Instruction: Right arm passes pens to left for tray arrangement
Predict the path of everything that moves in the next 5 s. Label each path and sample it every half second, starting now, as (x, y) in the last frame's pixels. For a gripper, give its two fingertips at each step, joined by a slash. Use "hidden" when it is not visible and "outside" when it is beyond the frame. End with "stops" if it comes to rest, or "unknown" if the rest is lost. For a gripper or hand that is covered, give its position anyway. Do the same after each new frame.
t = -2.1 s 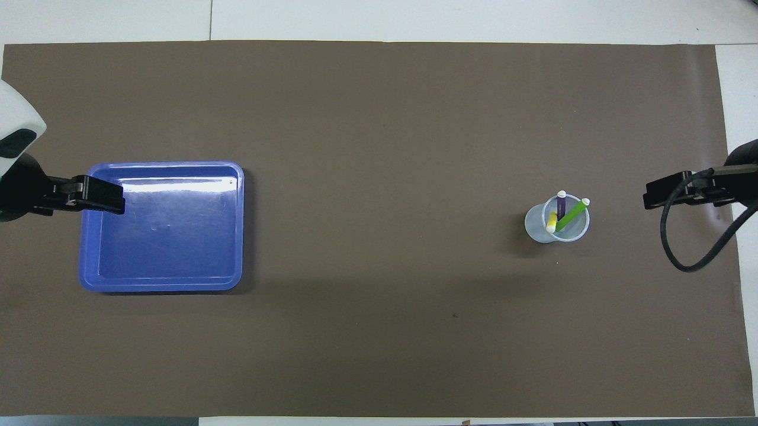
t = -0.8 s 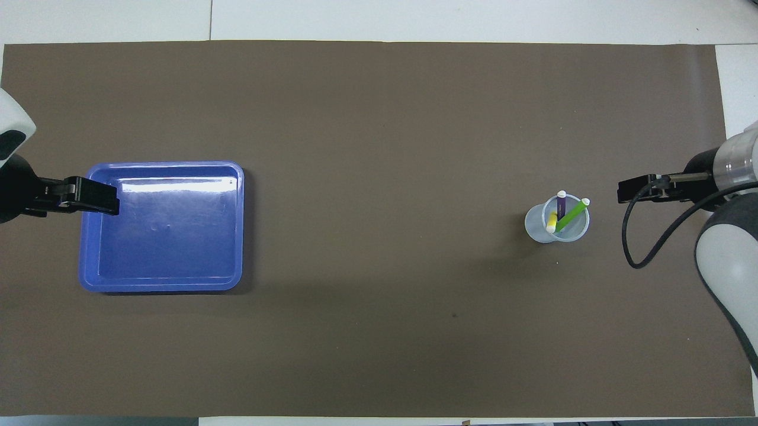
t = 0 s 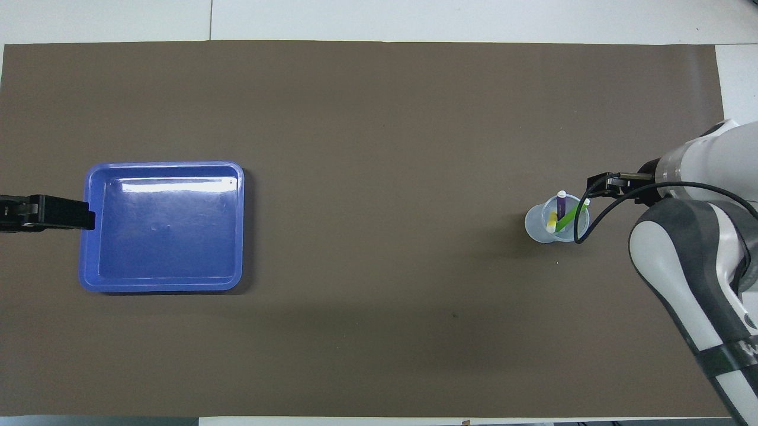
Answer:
green pen: (567, 219) (567, 219) (567, 219) (566, 218) (565, 215) (573, 213) (593, 210) (548, 204) (447, 198) (361, 209) (303, 237)
robot's left gripper: (84, 220)/(11, 224) (93, 248)/(23, 252) (95, 259)/(25, 263) (96, 256)/(26, 260) (96, 254)/(26, 258) (96, 254)/(26, 258) (96, 256)/(27, 260) (129, 244)/(69, 263) (166, 191)/(139, 246) (198, 185)/(184, 252) (232, 189)/(228, 258)
robot's right gripper: (636, 196)/(592, 190) (615, 203)/(579, 196) (603, 202)/(572, 195) (587, 200)/(575, 197) (578, 200)/(570, 198) (589, 192)/(581, 190) (617, 188)/(607, 186) (579, 186)/(570, 182) (481, 181)/(476, 171) (392, 202)/(389, 191) (341, 234)/(338, 222)

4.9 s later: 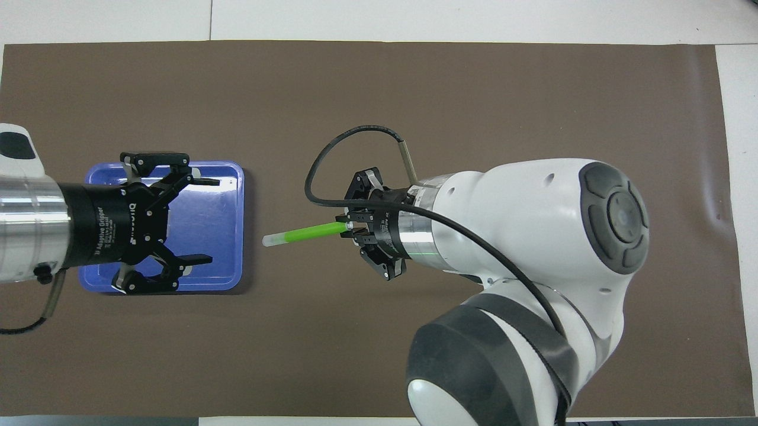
green pen: (308, 233) (286, 250) (283, 253) (283, 253) (283, 253) (282, 253) (272, 250) (248, 241) (222, 235) (192, 243) (175, 243)
robot's left gripper: (215, 184)/(208, 254) (253, 203)/(255, 270) (262, 218)/(265, 281) (266, 227)/(268, 281) (265, 232)/(267, 280) (266, 248)/(266, 260) (265, 247)/(266, 260) (258, 243)/(259, 255) (207, 220)/(205, 232) (175, 228)/(169, 235) (181, 216)/(173, 219)
robot's right gripper: (348, 229)/(345, 218) (325, 248)/(321, 237) (322, 250)/(319, 238) (322, 249)/(318, 238) (322, 249)/(318, 238) (319, 250)/(316, 239) (321, 251)/(316, 236) (382, 249)/(357, 196) (497, 231)/(451, 199) (570, 228)/(519, 222) (578, 207)/(534, 213)

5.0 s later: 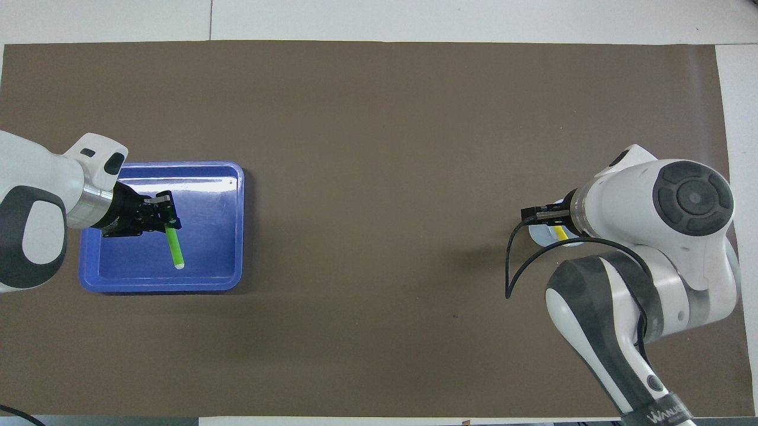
green pen: (174, 243) (182, 232) (195, 222) (199, 219) (201, 218) (201, 218) (201, 218) (201, 218) hidden (201, 218) (201, 218)
purple pen: hidden hidden hidden hidden hidden hidden (430, 192) (382, 192) (312, 225) (292, 240) (291, 241)
yellow pen: (558, 228) (558, 228) (557, 228) (566, 224) (572, 218) (574, 214) hidden hidden hidden hidden hidden
robot's left gripper: (181, 216)/(173, 218) (193, 208)/(185, 209) (200, 206)/(193, 206) (206, 204)/(187, 206) (213, 202)/(173, 206) (206, 202)/(165, 206) (192, 189)/(145, 209) (200, 180)/(168, 235) (234, 176)/(232, 244) (252, 209)/(262, 272) (253, 206)/(271, 263)
robot's right gripper: (578, 207)/(534, 213) (577, 204)/(540, 212) (566, 205)/(557, 207) (574, 199)/(564, 201) (627, 194)/(616, 196) (606, 180)/(595, 181) (494, 184)/(487, 177) (383, 191)/(379, 181) (330, 223)/(325, 212) (322, 237)/(317, 227) (322, 237)/(317, 227)

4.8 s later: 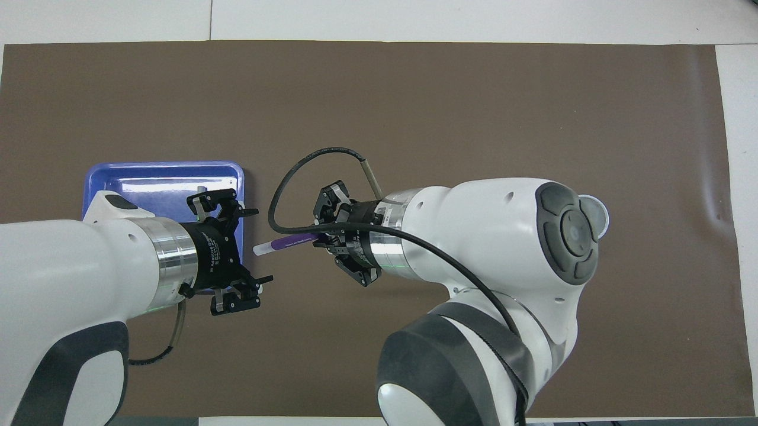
purple pen: (291, 241) (291, 241) (291, 241) (291, 238) (291, 234) (287, 228) (240, 232) (179, 246) (159, 235) (150, 228) (155, 225)
robot's left gripper: (251, 211)/(266, 271) (265, 206)/(280, 262) (271, 211)/(282, 264) (280, 226)/(284, 244) (282, 230)/(284, 240) (273, 220)/(276, 231) (227, 221)/(226, 231) (172, 228)/(167, 235) (153, 219)/(146, 221) (154, 207)/(146, 208) (157, 207)/(146, 209)
robot's right gripper: (322, 237)/(317, 227) (322, 237)/(317, 227) (322, 237)/(317, 227) (322, 236)/(317, 226) (323, 237)/(317, 223) (404, 240)/(369, 195) (518, 211)/(467, 197) (575, 196)/(523, 202) (588, 196)/(548, 201) (592, 197)/(559, 202) (582, 197)/(573, 199)

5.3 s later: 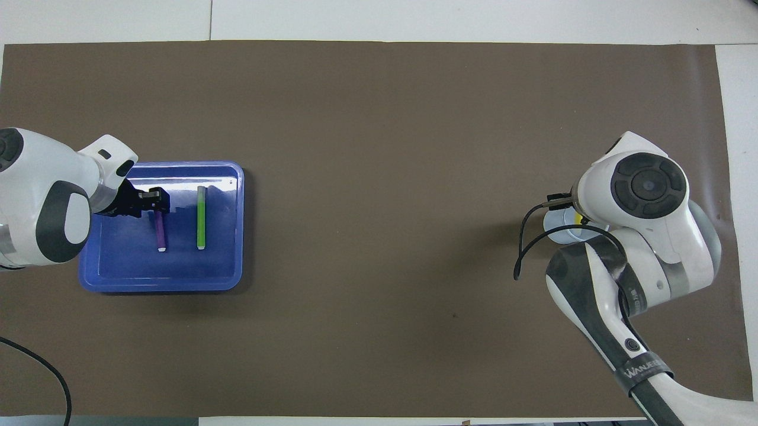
yellow pen: (582, 218) (607, 209) (557, 202) (456, 185) (363, 174) (295, 207) (289, 214) stops
robot's left gripper: (166, 206)/(136, 211) (169, 206)/(131, 212) (161, 202)/(122, 212) (174, 187)/(139, 217) (206, 169)/(198, 222) (210, 163)/(227, 220) (231, 193)/(252, 252) (265, 208)/(287, 263) (265, 202)/(288, 253) (265, 197)/(288, 246) (269, 193)/(291, 237)
robot's right gripper: (585, 194)/(576, 196) (620, 183)/(609, 184) (584, 178)/(573, 177) (496, 171)/(489, 163) (402, 157)/(399, 145) (336, 203)/(332, 191) (328, 210)/(324, 199) stops

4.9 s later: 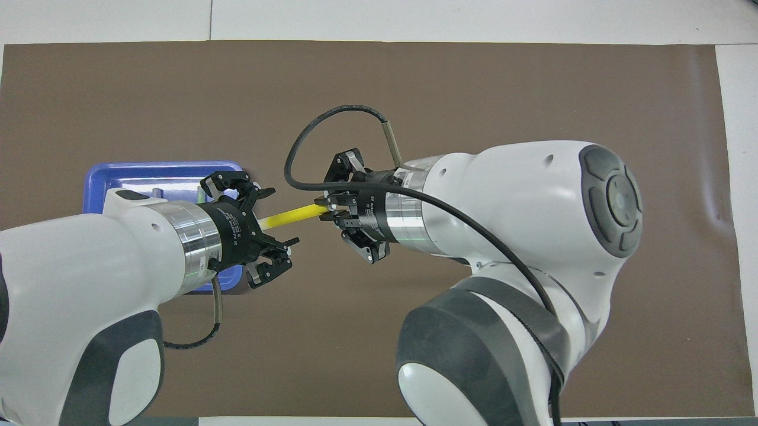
yellow pen: (290, 217) (290, 217) (291, 215) (292, 210) (290, 205) (245, 192) (201, 203) (175, 215) (142, 227) (135, 231) (134, 231)
robot's left gripper: (268, 192)/(291, 238) (269, 193)/(291, 237) (279, 207)/(287, 223) (281, 210)/(287, 221) (273, 204)/(279, 215) (228, 187)/(232, 198) (180, 195)/(179, 206) (144, 213)/(137, 219) (136, 209)/(128, 211) stops
robot's right gripper: (329, 211)/(325, 200) (329, 211)/(325, 200) (329, 210)/(325, 199) (334, 206)/(329, 192) (441, 178)/(408, 138) (564, 161)/(517, 140) (665, 159)/(614, 148) (730, 159)/(667, 156) (755, 180)/(688, 176) (757, 184)/(691, 179) (749, 182)/(682, 179)

